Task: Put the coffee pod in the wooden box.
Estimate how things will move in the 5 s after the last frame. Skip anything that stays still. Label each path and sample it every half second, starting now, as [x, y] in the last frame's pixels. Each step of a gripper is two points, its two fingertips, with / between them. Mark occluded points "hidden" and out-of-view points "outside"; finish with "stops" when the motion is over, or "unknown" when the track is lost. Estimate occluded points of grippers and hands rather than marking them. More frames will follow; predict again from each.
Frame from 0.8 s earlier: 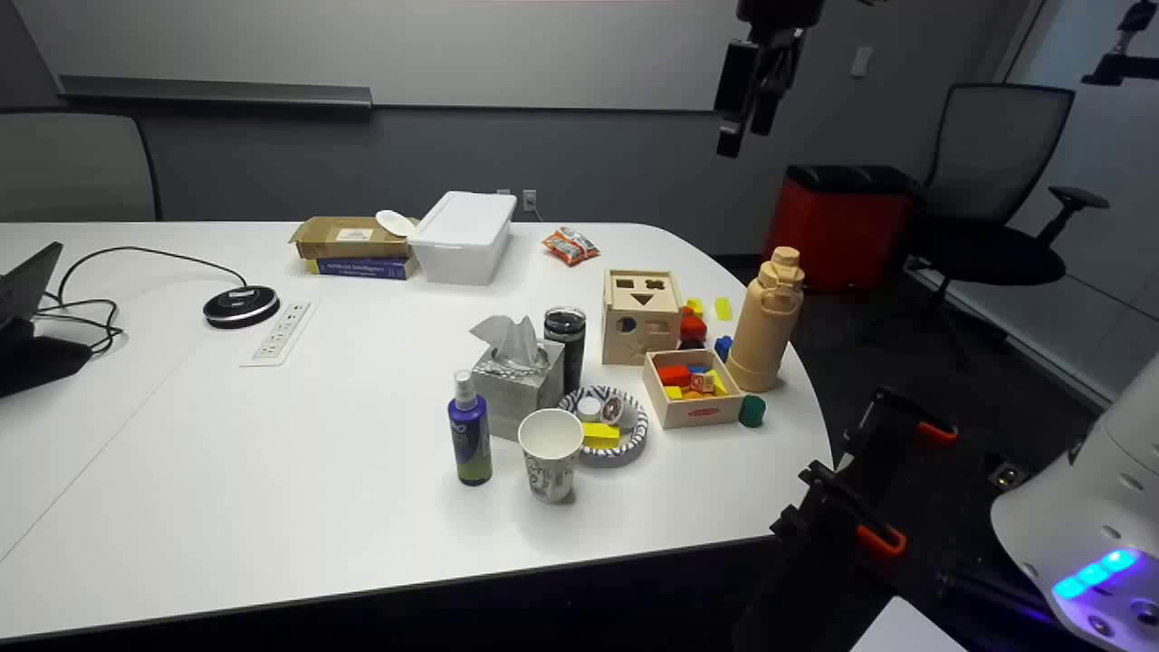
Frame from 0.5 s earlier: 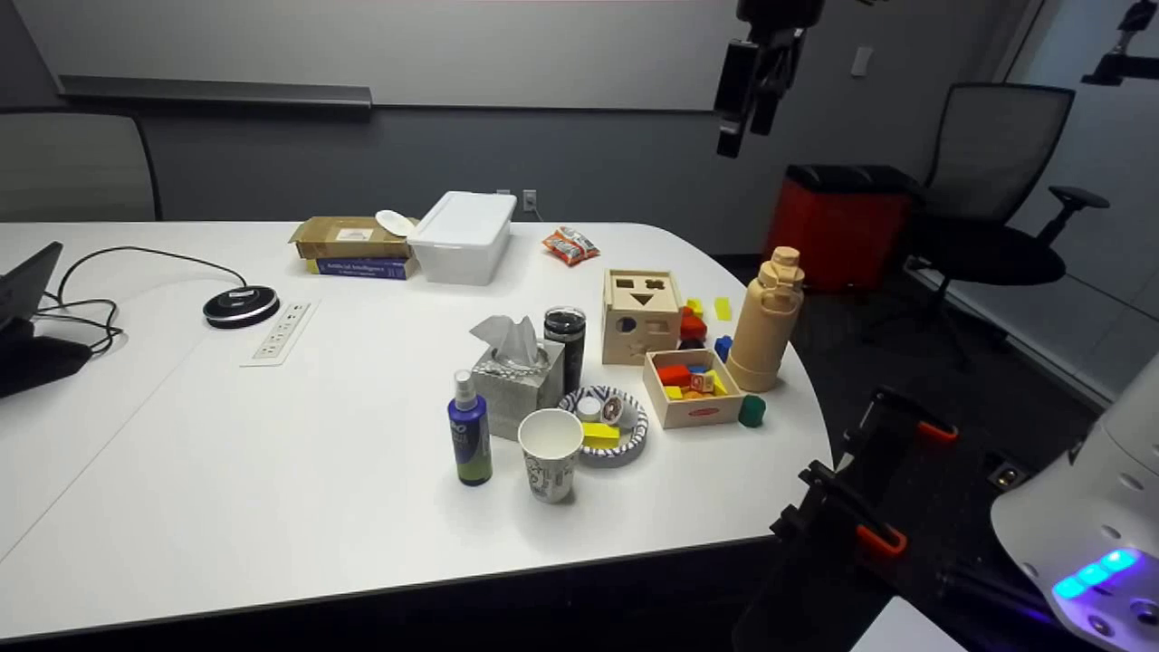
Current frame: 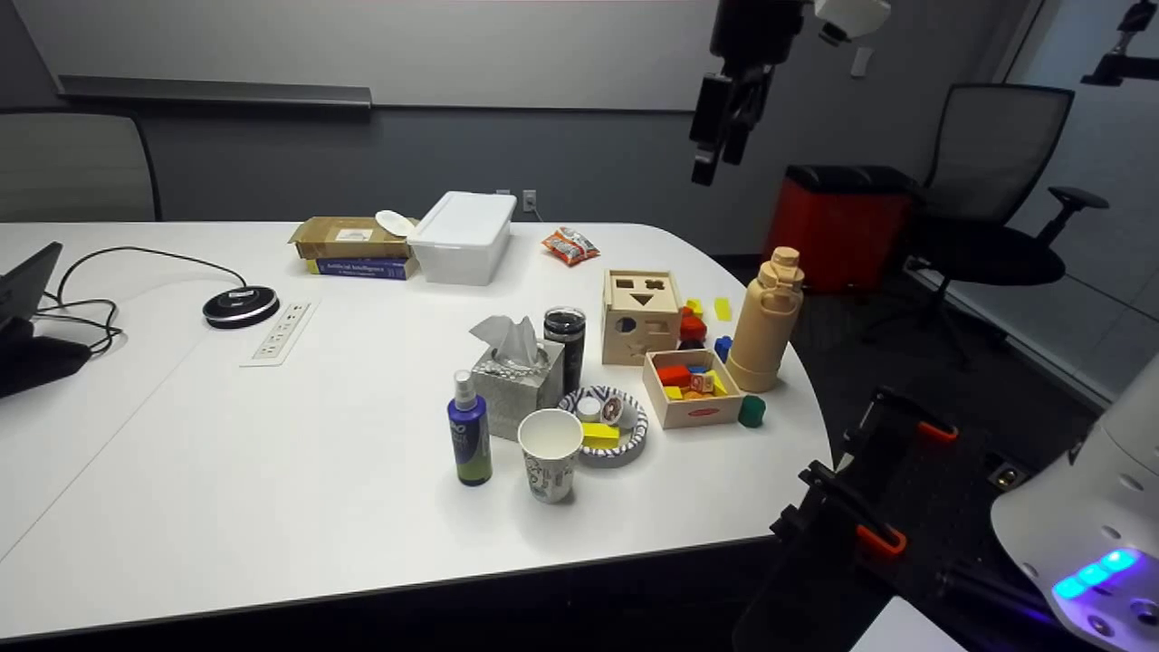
coffee pod with brown lid: [618, 413] [618, 413] [618, 413] [618, 413] [618, 413] [618, 413] [618, 414] [619, 421] [622, 418] [641, 386] [672, 360]
gripper: [727, 162]/[701, 181] [663, 289]/[649, 306] [671, 352]/[666, 370] [644, 364]/[643, 390] [616, 376]/[619, 406] [617, 393]/[624, 425] [621, 403]/[629, 432] [624, 414]/[628, 428] [619, 411]/[622, 422] [613, 373]/[614, 383] [679, 352]/[678, 361]

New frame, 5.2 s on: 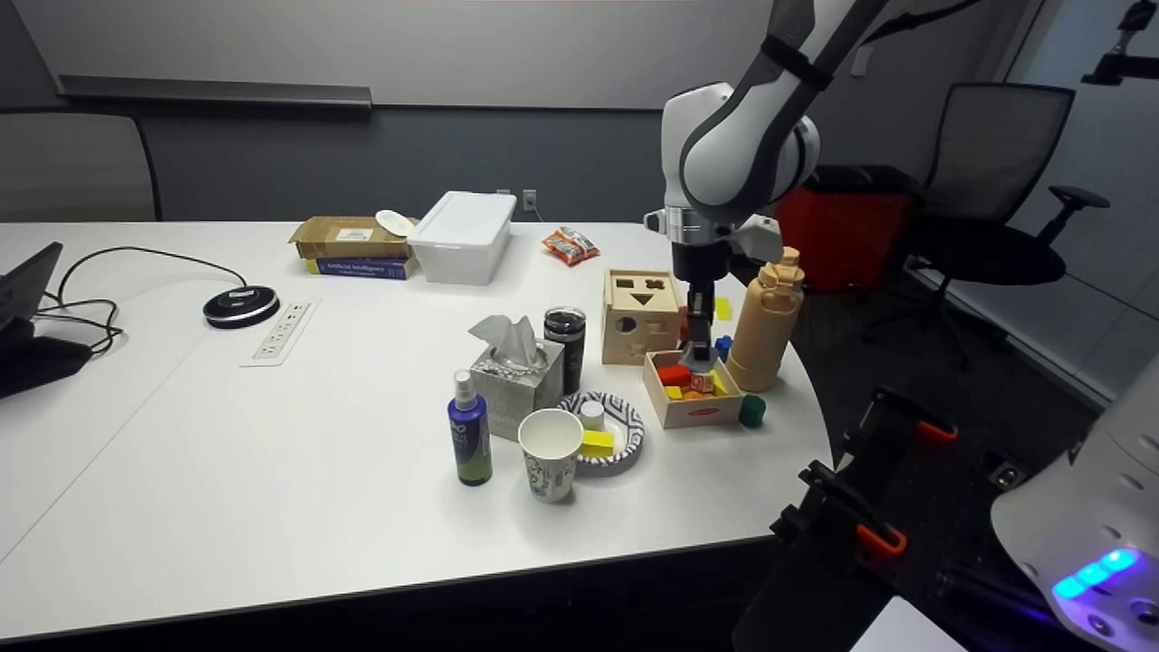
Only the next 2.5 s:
coffee pod with brown lid: [697, 357] [709, 357] [697, 366] [689, 373] stops
gripper: [703, 349]/[702, 358] [717, 348]/[715, 358] [703, 356]/[701, 367] [694, 365]/[692, 375] [694, 362]/[690, 380] [682, 348]/[669, 378]

